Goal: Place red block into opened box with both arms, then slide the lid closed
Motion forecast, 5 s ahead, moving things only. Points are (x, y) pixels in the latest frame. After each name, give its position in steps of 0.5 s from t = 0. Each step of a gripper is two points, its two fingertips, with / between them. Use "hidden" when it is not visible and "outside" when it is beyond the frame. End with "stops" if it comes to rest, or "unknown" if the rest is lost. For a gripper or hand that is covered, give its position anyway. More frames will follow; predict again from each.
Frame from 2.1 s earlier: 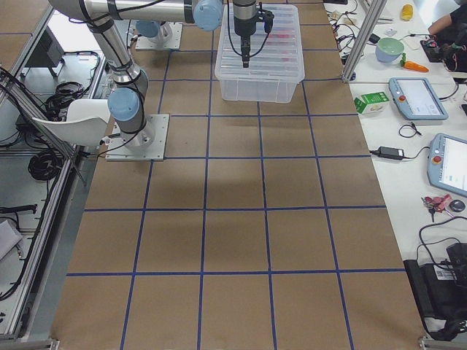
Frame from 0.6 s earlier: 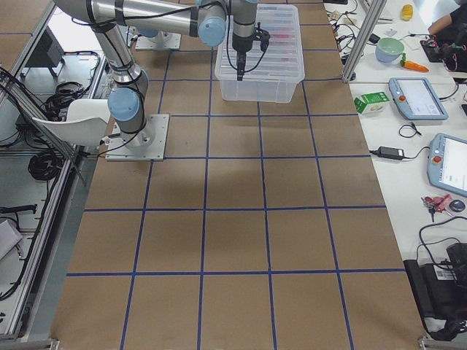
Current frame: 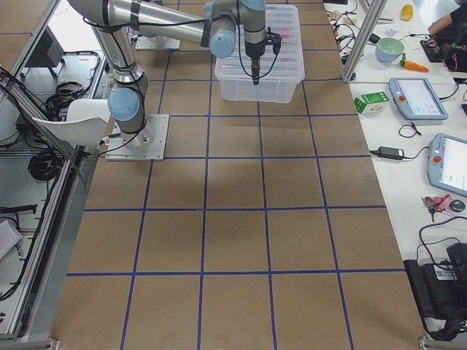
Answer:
clear plastic box lid: (260, 41) (260, 41) (260, 41) (260, 42) (260, 46) (260, 50) (260, 55) (260, 60) (260, 64) (260, 68) (260, 69)
robot's left gripper: outside outside outside outside outside outside outside/(255, 2) (257, 6)/(253, 12) (257, 11)/(253, 17) stops
robot's right gripper: (256, 69)/(256, 84) (258, 73)/(258, 88) (258, 74)/(258, 89) (259, 77)/(259, 92) (260, 83)/(260, 98) (260, 88)/(261, 103) (260, 93)/(262, 108) (260, 99)/(262, 115) (260, 105)/(263, 121) (260, 110)/(263, 126) (259, 110)/(262, 126)

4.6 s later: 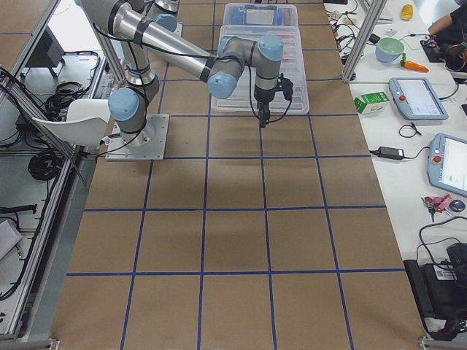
robot's left gripper: (256, 13)/(254, 17) (257, 11)/(255, 14) outside/(257, 2) outside outside (257, 7)/(256, 11) (254, 17)/(253, 21) (251, 25)/(251, 28) (251, 30)/(251, 33) (251, 33)/(250, 36) (250, 35)/(250, 39)
robot's right gripper: (260, 111)/(263, 127) (259, 110)/(262, 126) (264, 98)/(267, 115) (266, 85)/(269, 102) (267, 81)/(269, 98) (264, 81)/(266, 98) stops

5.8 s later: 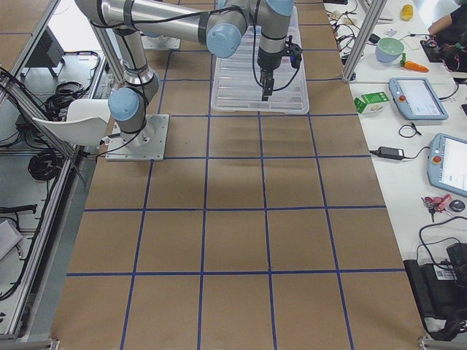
clear plastic box lid: (260, 69) (260, 69) (260, 69) (260, 69) (260, 69) (260, 68) (261, 62) (262, 55) (262, 50) (262, 46) (261, 43)
robot's left gripper: (253, 28)/(252, 36) (254, 11)/(253, 20) outside outside stops
robot's right gripper: (263, 83)/(265, 100) (263, 83)/(265, 100) (263, 86)/(265, 103) (259, 103)/(260, 120) (255, 114)/(255, 130) (253, 117)/(253, 133) (256, 112)/(255, 128) (259, 104)/(259, 119) (262, 94)/(261, 108) (263, 91)/(262, 105) (263, 90)/(262, 104)

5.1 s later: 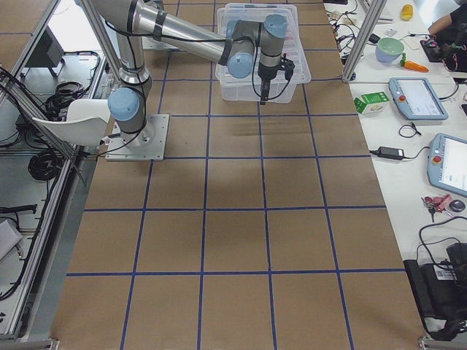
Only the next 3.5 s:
robot's right gripper: (263, 89)/(263, 104) (265, 88)/(263, 102) (265, 86)/(263, 101) (269, 82)/(267, 97) (271, 73)/(269, 88) (268, 58)/(266, 73) (263, 46)/(260, 60) (260, 45)/(257, 59)

